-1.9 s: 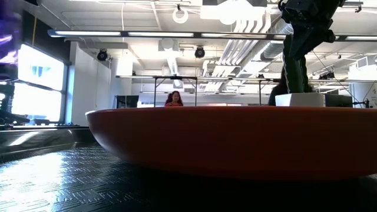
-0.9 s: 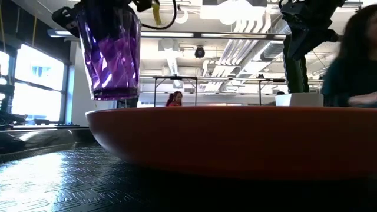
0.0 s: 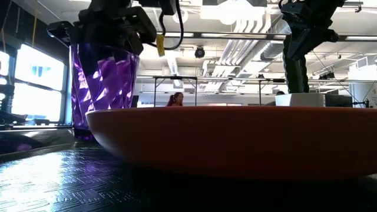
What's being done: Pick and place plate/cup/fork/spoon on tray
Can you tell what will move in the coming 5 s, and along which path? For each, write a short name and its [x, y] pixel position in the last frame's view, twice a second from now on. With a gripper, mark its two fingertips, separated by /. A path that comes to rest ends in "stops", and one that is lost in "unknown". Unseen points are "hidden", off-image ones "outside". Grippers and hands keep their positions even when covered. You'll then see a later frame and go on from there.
purple faceted cup: [103, 92] [103, 97] [107, 97] [111, 97] [114, 98] [111, 98] stops
robot's left gripper: [81, 78]/[82, 78] [82, 82]/[82, 82] [79, 82]/[85, 82] [78, 79]/[85, 79] [91, 66]/[98, 64] [73, 64]/[78, 64] [82, 45]/[87, 43] [112, 32]/[115, 30] [119, 33]/[121, 33] [116, 39]/[117, 40] [107, 44]/[109, 45]
robot's right gripper: [290, 58]/[293, 60] [290, 58]/[294, 60] [290, 58]/[294, 61] [290, 58]/[294, 61] [290, 58]/[294, 61] [290, 58]/[294, 61] [287, 56]/[291, 59] [264, 41]/[267, 45] [238, 3]/[242, 12] outside [220, 4]/[225, 11]

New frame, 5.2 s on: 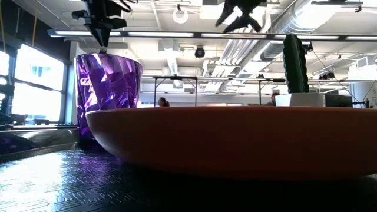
fork with pink handle: hidden hidden hidden hidden hidden hidden hidden [207, 100] [234, 77] [273, 65] [321, 64]
robot's right gripper: [216, 26]/[222, 32] [208, 68]/[215, 72] [198, 91]/[206, 94] [190, 115]/[198, 117] [190, 137]/[198, 137] [196, 140]/[196, 140] [198, 134]/[198, 134] [197, 100]/[197, 101] [225, 75]/[226, 75] [262, 69]/[263, 69] [310, 61]/[311, 61]

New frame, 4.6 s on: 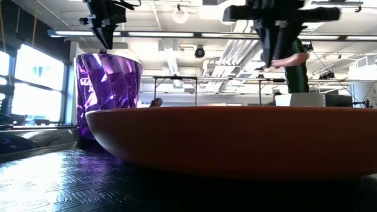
fork with pink handle: [282, 63] [331, 64] [358, 70] [368, 91] hidden hidden hidden hidden hidden hidden hidden
robot's right gripper: [272, 67]/[272, 67] [329, 65]/[329, 65] outside outside outside outside outside outside outside outside outside

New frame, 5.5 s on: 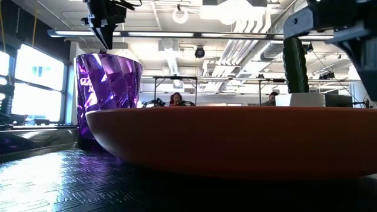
robot's right gripper: outside [347, 78]/[358, 76] [319, 77]/[325, 74] [318, 73]/[325, 71] [307, 88]/[317, 90] [317, 110]/[326, 113] [322, 130]/[331, 133] [330, 130]/[339, 134] [325, 129]/[335, 133] [323, 128]/[333, 132] [321, 127]/[331, 131]

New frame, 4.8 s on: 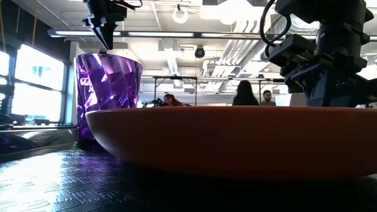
robot's right gripper: [318, 125]/[328, 129] [326, 129]/[336, 133] [328, 135]/[338, 138] [330, 134]/[341, 138] [329, 132]/[341, 136] [340, 110]/[353, 115] outside outside outside outside outside

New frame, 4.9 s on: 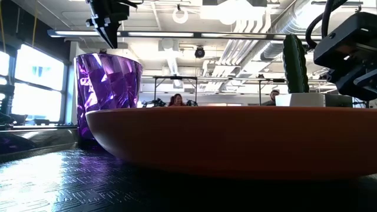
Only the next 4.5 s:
robot's left gripper: [114, 48]/[116, 48] [114, 48]/[116, 48] [114, 48]/[116, 48] [115, 48]/[116, 48] [122, 46]/[124, 45] [148, 35]/[150, 32] [179, 25]/[181, 20] [151, 19]/[152, 13] [117, 21]/[115, 16] [101, 29]/[98, 23]
robot's right gripper: outside outside outside [363, 100]/outside [278, 50]/[284, 56] [287, 10]/[288, 16] outside outside outside/[307, 4] outside/[307, 4]

